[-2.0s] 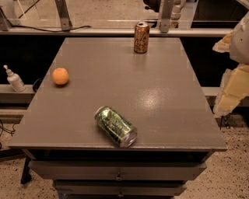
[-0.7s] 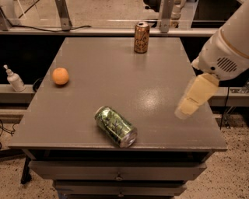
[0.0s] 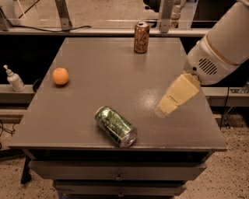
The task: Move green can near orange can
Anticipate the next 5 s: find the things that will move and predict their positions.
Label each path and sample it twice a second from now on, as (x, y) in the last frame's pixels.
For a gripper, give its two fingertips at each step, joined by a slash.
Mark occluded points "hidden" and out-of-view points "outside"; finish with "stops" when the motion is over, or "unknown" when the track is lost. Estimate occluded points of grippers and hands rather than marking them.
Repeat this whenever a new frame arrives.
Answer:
green can: (116, 127) (116, 127) (116, 127) (116, 127) (116, 127) (116, 125) (118, 122) (123, 111) (125, 98) (130, 94) (148, 76)
robot gripper: (159, 113)/(185, 71) (150, 120)/(178, 80) (141, 127)/(171, 89) (117, 140)/(149, 101) (98, 153)/(130, 115) (99, 153)/(127, 120) (110, 141)/(126, 121) (114, 125)/(130, 108) (119, 110)/(133, 94) (123, 106)/(137, 91) (142, 88)/(154, 72)

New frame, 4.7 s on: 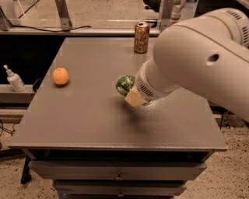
green can: (135, 90) (155, 69) (158, 59) (151, 56) (145, 55) (143, 52) (143, 51) (144, 52) (146, 59) stops
robot gripper: (128, 102)/(142, 86) (149, 81)/(160, 66) (153, 69)/(164, 54) (148, 65)/(157, 50) (142, 63)/(151, 49) (140, 60)/(148, 47) (140, 59)/(148, 45) (140, 60)/(149, 45) (137, 68)/(152, 40) (139, 68)/(155, 39) (145, 65)/(164, 37)

